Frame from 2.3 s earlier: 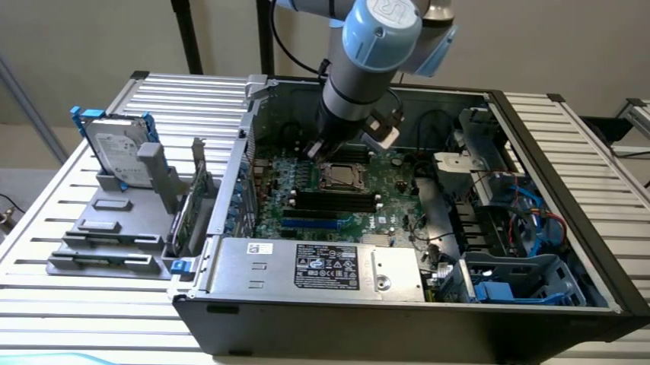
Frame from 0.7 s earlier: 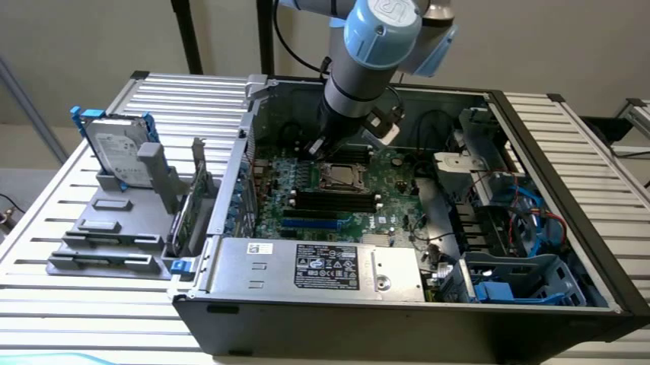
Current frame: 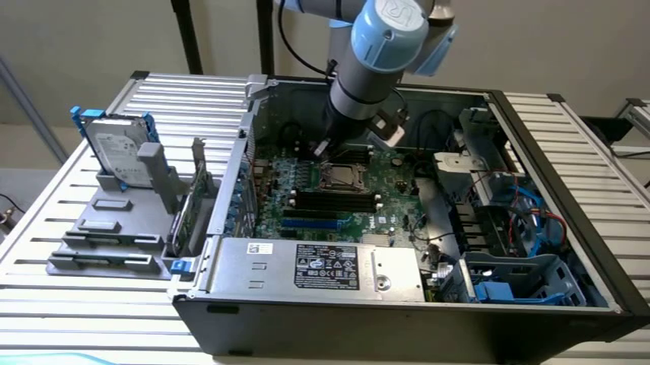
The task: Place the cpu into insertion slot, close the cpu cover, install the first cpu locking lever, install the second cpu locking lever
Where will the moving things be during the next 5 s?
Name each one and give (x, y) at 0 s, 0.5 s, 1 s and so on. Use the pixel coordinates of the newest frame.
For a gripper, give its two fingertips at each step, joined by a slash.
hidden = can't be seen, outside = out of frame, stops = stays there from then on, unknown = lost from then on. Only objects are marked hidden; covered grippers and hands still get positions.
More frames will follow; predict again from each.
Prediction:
gripper: (327, 159)/(327, 158) (329, 159)/(329, 159) (331, 159)/(331, 158) (331, 159)/(331, 158) (331, 159)/(331, 159) (330, 159)/(331, 159) (333, 160)/(333, 160) (334, 161)/(334, 161) (335, 161)/(336, 161) (338, 161)/(338, 161) (341, 162)/(341, 162)

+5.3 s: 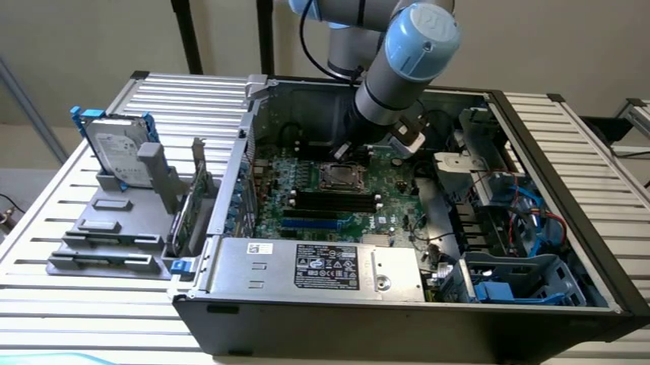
gripper: (343, 162)/(343, 162) (346, 162)/(346, 162) (349, 162)/(349, 162) (350, 163)/(350, 163) (349, 163)/(350, 163) (349, 162)/(349, 162) (349, 162)/(349, 162) (349, 159)/(349, 159) (342, 158)/(342, 158) (334, 157)/(335, 157) (331, 155)/(332, 155)

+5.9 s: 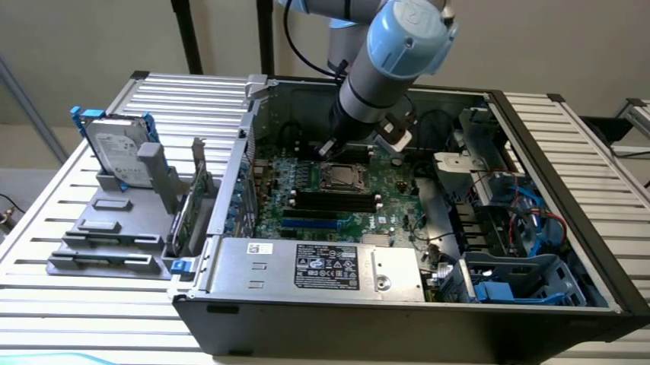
gripper: (331, 157)/(331, 157) (331, 157)/(331, 157) (331, 157)/(331, 157) (331, 157)/(331, 157) (333, 158)/(334, 158) (336, 159)/(336, 159) (339, 160)/(339, 160) (342, 161)/(342, 161) stops

